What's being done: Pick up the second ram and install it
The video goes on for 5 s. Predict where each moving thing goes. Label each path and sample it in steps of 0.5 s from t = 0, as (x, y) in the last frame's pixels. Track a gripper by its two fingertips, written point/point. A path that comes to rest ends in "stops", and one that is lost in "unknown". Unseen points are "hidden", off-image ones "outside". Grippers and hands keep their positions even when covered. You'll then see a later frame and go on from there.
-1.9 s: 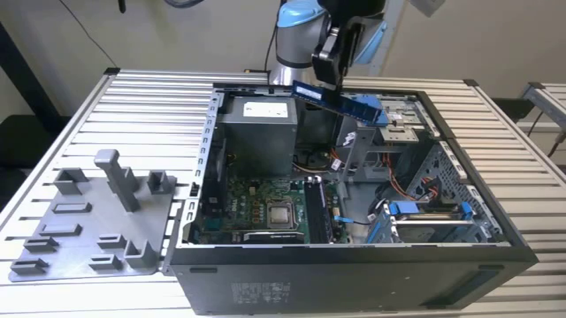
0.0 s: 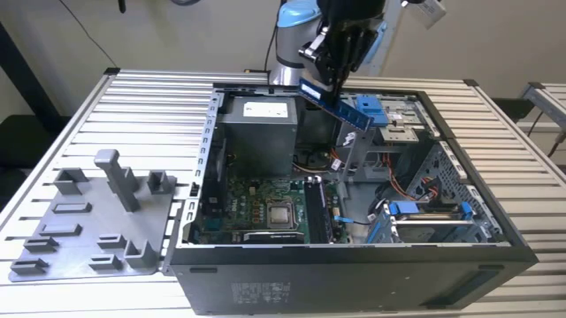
RAM stick: (335, 104) (334, 105) (334, 106) (333, 108) (333, 109) (332, 110) (332, 110) stops

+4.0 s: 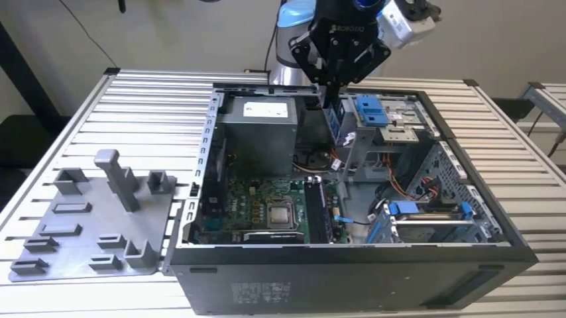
RAM stick: (330, 112) (329, 113) (329, 114) (329, 116) (330, 118) (331, 121) (331, 124) (332, 128) (333, 132) (333, 135) (333, 139)
gripper: (329, 103)/(326, 103) (328, 104)/(326, 104) (328, 104)/(326, 104) (329, 105)/(326, 105) (329, 108)/(326, 108) (330, 111)/(327, 110) (331, 113)/(328, 113) (332, 116)/(330, 116) (334, 119)/(331, 119) (333, 122)/(331, 122) (333, 125)/(330, 125)

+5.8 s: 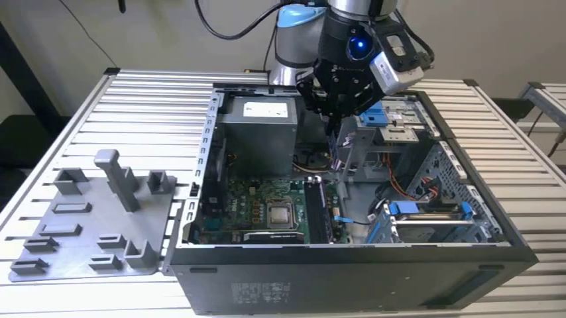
RAM stick: (333, 145) (332, 149) (332, 153) (331, 157) (330, 161) (330, 167) (328, 172) (327, 177) (325, 181) stops
gripper: (332, 131)/(330, 131) (332, 135)/(329, 135) (332, 137)/(329, 137) (331, 141)/(328, 141) (330, 145)/(327, 145) (329, 150)/(327, 150) (329, 155)/(326, 155) (327, 160)/(324, 160) (326, 165)/(323, 165) stops

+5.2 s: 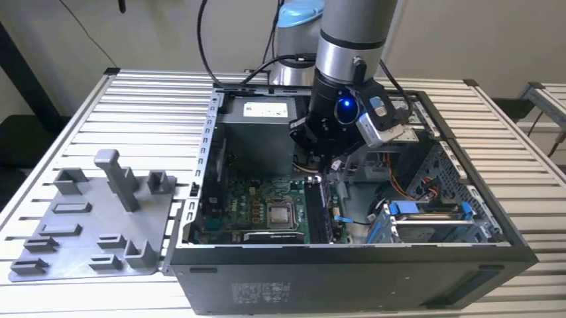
RAM stick: (324, 185) (324, 188) (323, 192) (322, 195) (321, 197) (321, 198) (320, 200) stops
gripper: (325, 168)/(322, 168) (324, 171)/(322, 171) (323, 175)/(321, 175) (322, 178)/(319, 178) (321, 179)/(319, 179) (321, 179)/(319, 179) (321, 180)/(319, 180) (320, 182)/(318, 182) stops

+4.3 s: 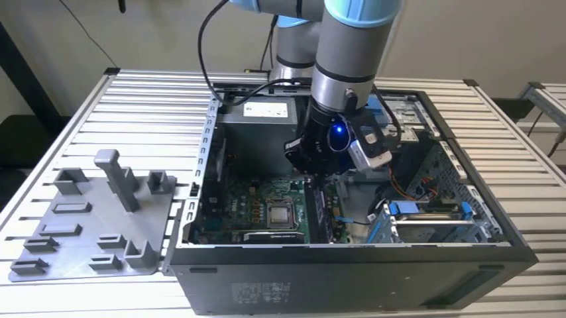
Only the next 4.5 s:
RAM stick: (319, 203) (319, 203) (319, 204) (319, 204) (318, 207) (318, 209) (318, 210) stops
gripper: (319, 185)/(316, 185) (319, 185)/(316, 185) (319, 185)/(316, 185) (318, 186)/(316, 186) (317, 188)/(315, 188) (317, 191)/(315, 191) (318, 193)/(316, 193) stops

